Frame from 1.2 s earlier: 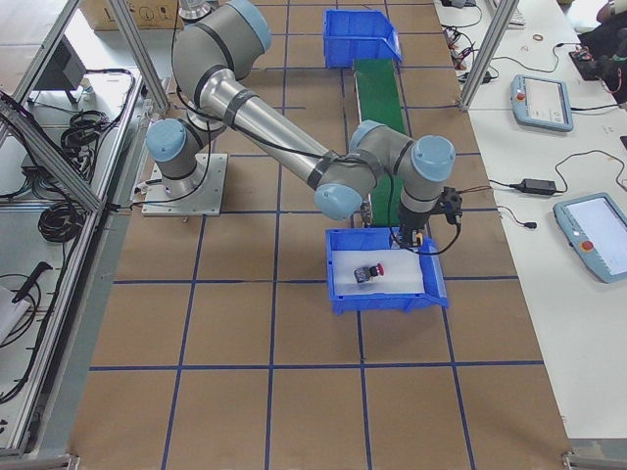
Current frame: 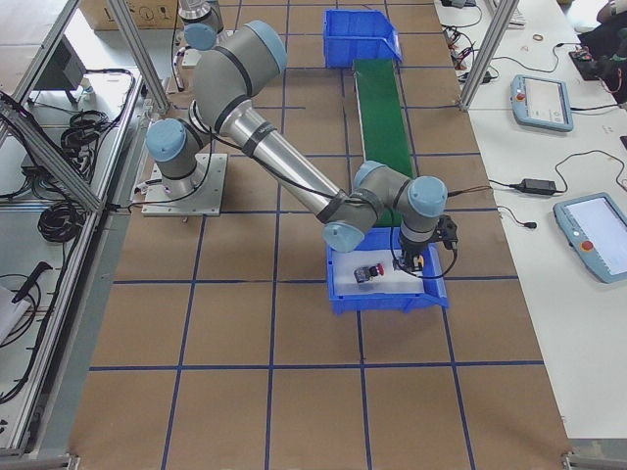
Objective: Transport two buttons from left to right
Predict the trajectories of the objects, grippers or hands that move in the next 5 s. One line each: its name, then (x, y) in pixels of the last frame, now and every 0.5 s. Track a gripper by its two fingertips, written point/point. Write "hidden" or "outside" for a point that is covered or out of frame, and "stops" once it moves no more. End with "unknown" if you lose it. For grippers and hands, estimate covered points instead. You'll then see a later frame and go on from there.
robot's right gripper: (405, 258)/(407, 268) (403, 259)/(406, 269) (404, 259)/(407, 271) (406, 253)/(412, 272) (400, 223)/(406, 247) (393, 189)/(400, 218) (390, 138)/(396, 163) (385, 102)/(389, 126) (379, 72)/(380, 92) (371, 57)/(370, 74) (366, 51)/(365, 68)

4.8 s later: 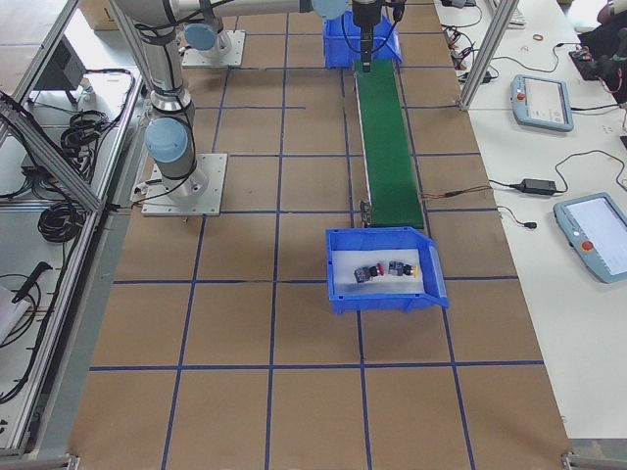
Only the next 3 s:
robot's right gripper: (368, 54)/(367, 71) (362, 45)/(360, 61) (363, 49)/(361, 65) (370, 65)/(367, 82) stops

